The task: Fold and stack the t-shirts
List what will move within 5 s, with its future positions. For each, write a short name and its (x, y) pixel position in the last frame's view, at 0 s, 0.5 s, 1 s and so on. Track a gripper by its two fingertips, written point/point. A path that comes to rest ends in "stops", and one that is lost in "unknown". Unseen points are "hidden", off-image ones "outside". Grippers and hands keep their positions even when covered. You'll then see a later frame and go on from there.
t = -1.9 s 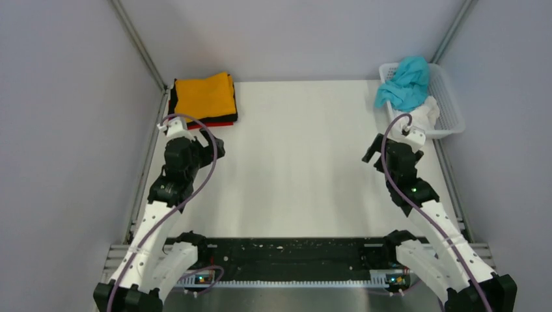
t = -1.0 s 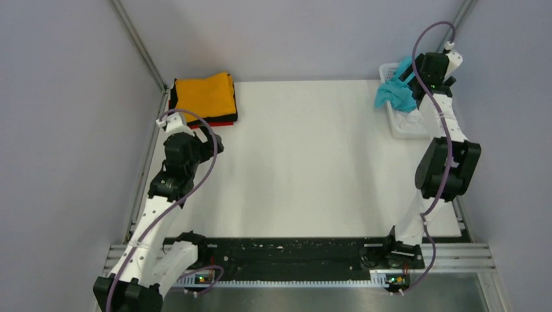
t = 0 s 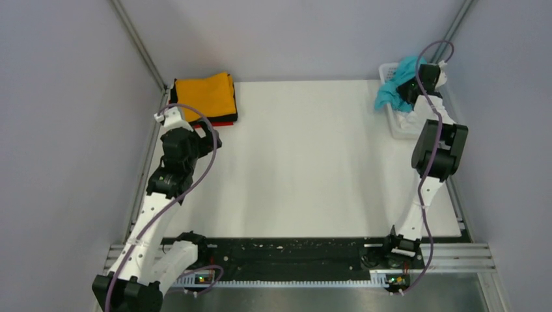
turquoise t-shirt: (405, 85) (403, 62) (342, 76) (285, 133) (299, 158) (301, 162) (301, 162) (301, 162) (300, 161) (293, 145) (289, 125)
robot's left gripper: (193, 142)/(216, 132) (193, 147)/(216, 136) (196, 149)/(217, 137) (197, 150)/(219, 139) (215, 166)/(236, 157) (227, 178)/(245, 167) (241, 162)/(242, 162) (240, 158)/(240, 158) (236, 160)/(236, 160) (223, 129)/(223, 129) (164, 102)/(164, 102)
robot's right gripper: (396, 89)/(396, 90) (404, 23)/(405, 23) outside (322, 57)/(322, 57) (343, 124)/(364, 131) (331, 139)/(354, 137) (335, 136)/(359, 135) (328, 127)/(348, 123) (338, 130)/(340, 130) (349, 100)/(350, 100) (393, 68)/(394, 67)

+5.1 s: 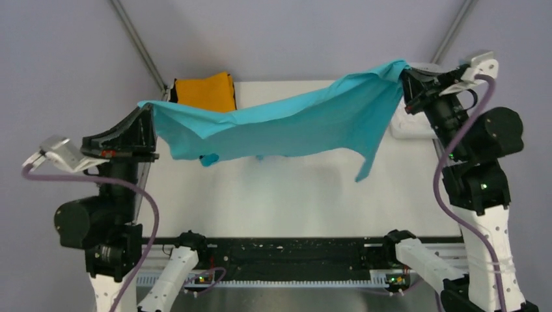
turquoise t-shirt: (289, 121) (270, 155) (292, 178) (286, 179) (288, 179) (292, 177) (302, 178) stops
robot's left gripper: (148, 100)/(148, 100) (112, 54)/(112, 54) (217, 99)/(232, 96) (219, 110)/(240, 104) (239, 129)/(258, 122) (241, 148)/(259, 139) (246, 160)/(264, 149) (249, 125)/(268, 116) (259, 136)/(270, 130) (269, 129)/(271, 127) (278, 96)/(284, 94)
robot's right gripper: (402, 65)/(403, 65) (433, 77)/(434, 77) (368, 132)/(371, 132) (345, 130)/(369, 135) (322, 156)/(344, 158) (331, 152)/(352, 158) (347, 146)/(369, 153) stops

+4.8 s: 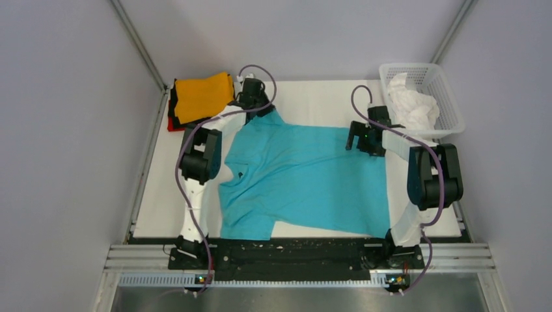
turquoise t-shirt: (304, 177) (304, 177) (304, 177) (304, 177) (304, 177) (304, 176) (304, 176) (304, 176) (304, 174) (304, 164) (304, 159)
robot's left gripper: (274, 109)/(274, 108) (271, 104)/(290, 100) (262, 109)/(281, 103) (262, 123)/(280, 114) (264, 119)/(281, 110) (277, 92)/(291, 81) (258, 82)/(277, 74) (253, 121)/(272, 115) (259, 128)/(277, 121) (251, 115)/(267, 105) (255, 107)/(271, 97)
robot's right gripper: (348, 149)/(370, 154) (350, 150)/(372, 155) (350, 151)/(372, 157) (350, 152)/(372, 157) (350, 152)/(373, 157) (352, 153)/(375, 158) (353, 152)/(376, 157) (350, 140)/(373, 145) (347, 137)/(369, 142) (342, 118)/(363, 122) (341, 112)/(362, 116)

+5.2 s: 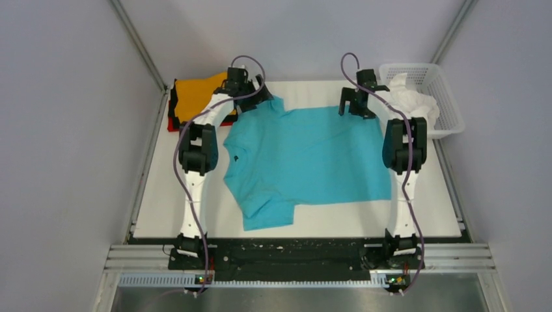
robot's left gripper: (257, 107)/(273, 99) (243, 153)/(261, 145) (238, 184)/(255, 173) (229, 175)/(247, 163) (234, 170)/(255, 163) (261, 225)/(282, 232) (264, 230)/(279, 235) (272, 232)/(272, 232) (271, 233)/(271, 233) (269, 234)/(269, 234) (269, 226)/(269, 226)
robot's right gripper: (340, 115)/(361, 118) (280, 183)/(296, 169) (259, 234)/(268, 213) (272, 241)/(281, 220) (298, 176)/(317, 170) (385, 172)/(403, 191) (380, 175)/(397, 193) (383, 176)/(401, 195) (382, 190)/(393, 207) (387, 190)/(388, 193) (387, 193)/(387, 193)

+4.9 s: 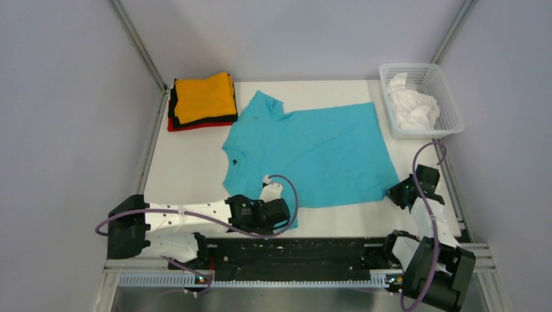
turquoise t-shirt: (306, 160) (307, 154) (308, 149) (309, 144) (309, 144) (309, 144) (309, 144) (309, 144) (309, 144) (309, 144) (306, 150)
robot's left gripper: (269, 227)/(269, 227) (266, 185)/(266, 185) (265, 153)/(265, 153) (266, 139)/(266, 139) (259, 124)/(277, 128) (257, 156)/(277, 155) (269, 160)/(287, 154) (277, 155)/(295, 149) (290, 130)/(307, 121) (268, 136)/(287, 129) (252, 166)/(272, 158)
robot's right gripper: (387, 193)/(387, 193) (384, 177)/(384, 177) (383, 159)/(383, 159) (382, 155)/(382, 155) (384, 145)/(389, 151) (358, 143)/(377, 155) (333, 163)/(353, 172) (333, 162)/(354, 171) (335, 162)/(356, 171) (342, 158)/(364, 166) (344, 160)/(366, 167)

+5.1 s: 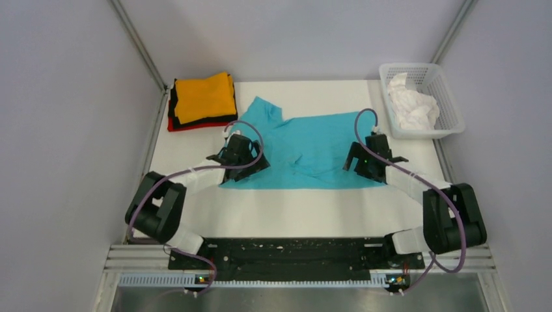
turquoise t-shirt: (305, 152) (303, 178) (303, 184) stops
robot's left gripper: (249, 175)/(269, 165) (242, 209)/(262, 197) (238, 170)/(260, 160) (237, 115)/(256, 110) (240, 123)/(253, 121) (244, 127)/(251, 125) (247, 132)/(247, 132) (244, 133)/(244, 133) (248, 134)/(248, 134) (248, 138)/(248, 138) (248, 143)/(248, 143)
robot's right gripper: (345, 167)/(367, 175) (345, 192)/(367, 204) (346, 167)/(368, 178) (348, 150)/(371, 159) (349, 153)/(372, 162) (349, 153)/(372, 162) (351, 152)/(374, 161) (352, 135)/(374, 143) (358, 128)/(377, 134) (367, 139)/(375, 142) (370, 141)/(371, 141)

